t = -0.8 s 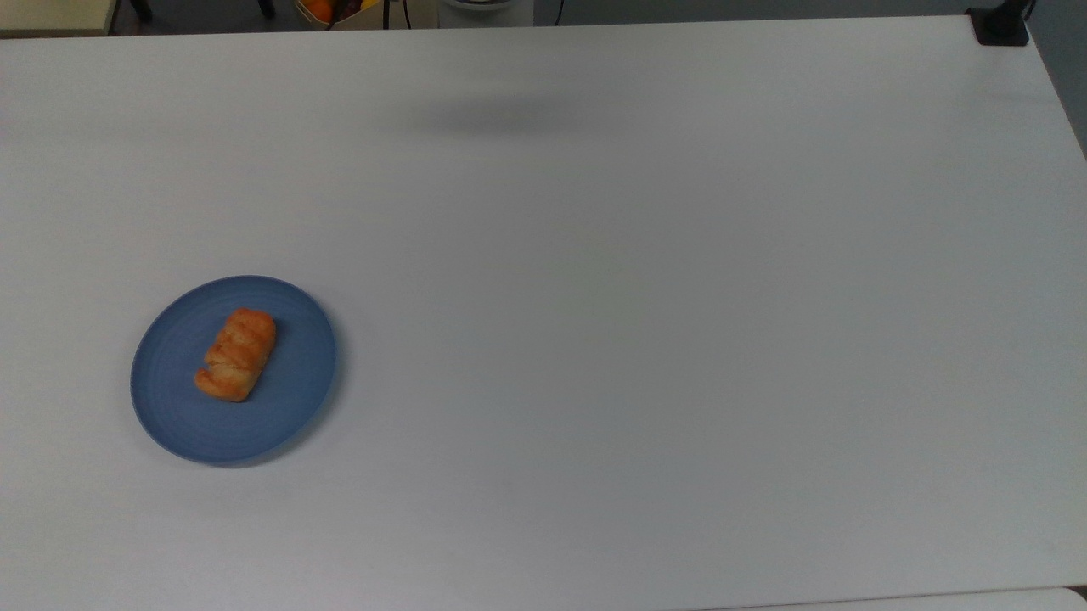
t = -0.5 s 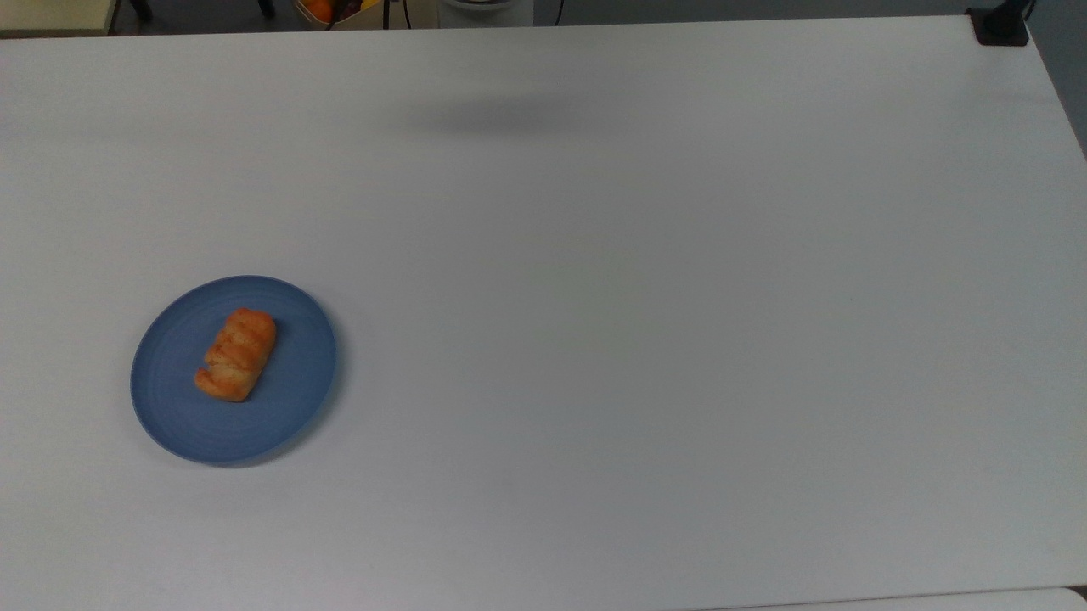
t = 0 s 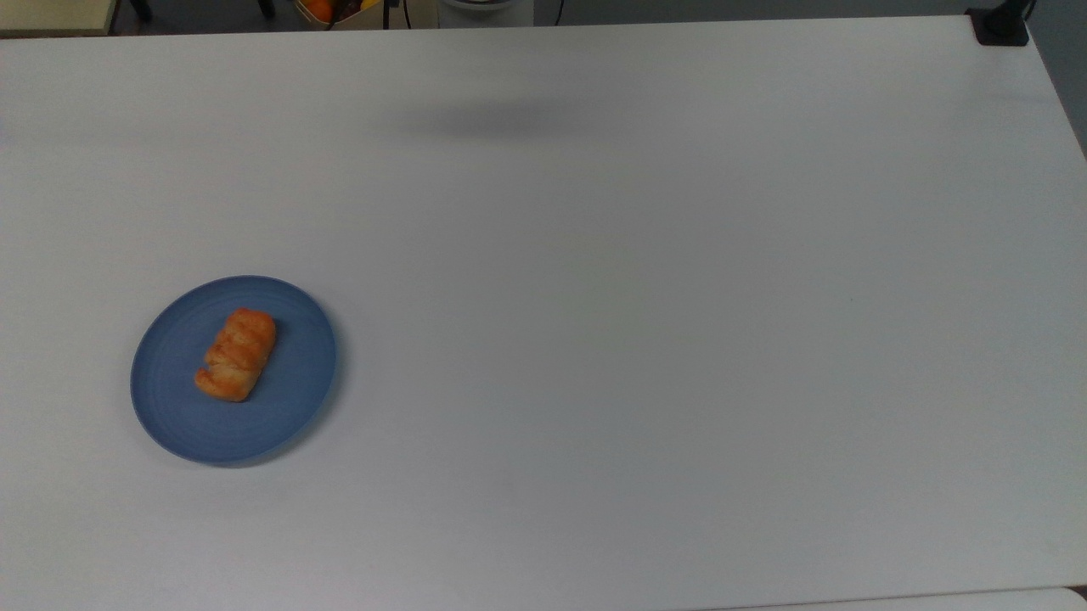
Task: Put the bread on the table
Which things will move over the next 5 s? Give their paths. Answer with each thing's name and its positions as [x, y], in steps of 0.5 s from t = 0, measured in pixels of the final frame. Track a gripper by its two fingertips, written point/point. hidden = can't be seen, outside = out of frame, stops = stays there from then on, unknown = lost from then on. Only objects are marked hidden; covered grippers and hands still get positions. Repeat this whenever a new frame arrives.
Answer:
golden brown bread: [238, 355] [238, 355] [238, 355] [238, 355] [238, 355] [238, 355] [236, 356] [232, 359] [218, 357] [195, 334] [198, 315]
gripper: outside/[390, 3] [218, 40]/[312, 56] [159, 170]/[245, 194] [168, 277]/[242, 306] [183, 318]/[254, 346] [197, 334]/[266, 361] [209, 342]/[266, 364] [227, 357]/[245, 364] [224, 358]/[232, 362] [198, 327]/[207, 330] [187, 299]/[196, 302]

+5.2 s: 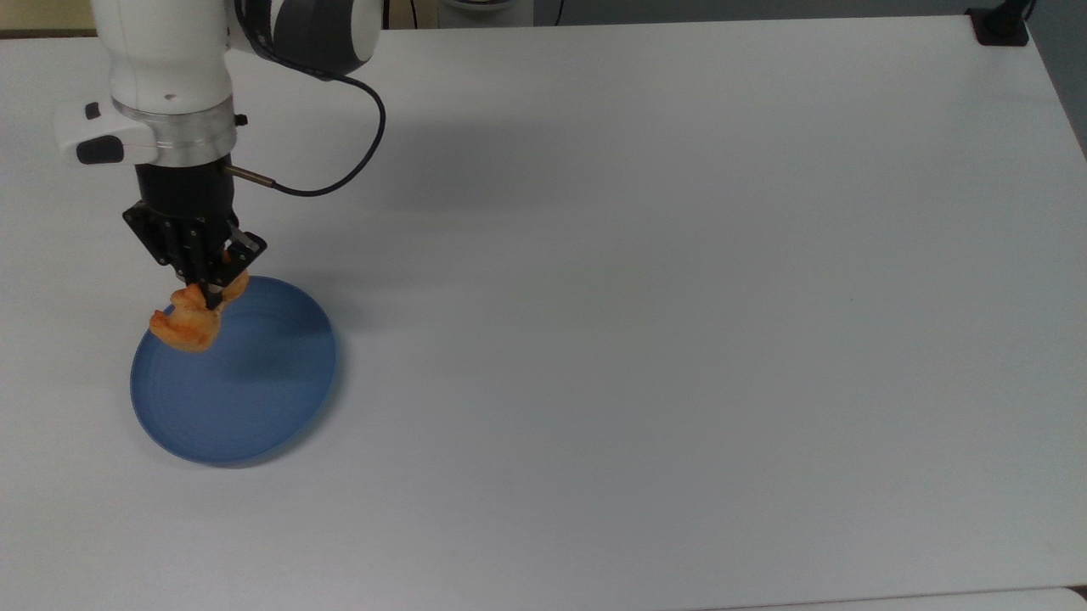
golden brown bread: [199, 307] [357, 299] [498, 255] [581, 168] [629, 127] [636, 116] [631, 122] stops
gripper: [202, 301]/[211, 305] [347, 297]/[360, 299] [495, 258]/[509, 258] [577, 160]/[592, 160] [625, 125]/[639, 126] [636, 112]/[649, 113] [631, 118]/[644, 119] [619, 112]/[664, 116] [615, 106]/[661, 110] [626, 83]/[685, 90] [519, 58]/[602, 63]

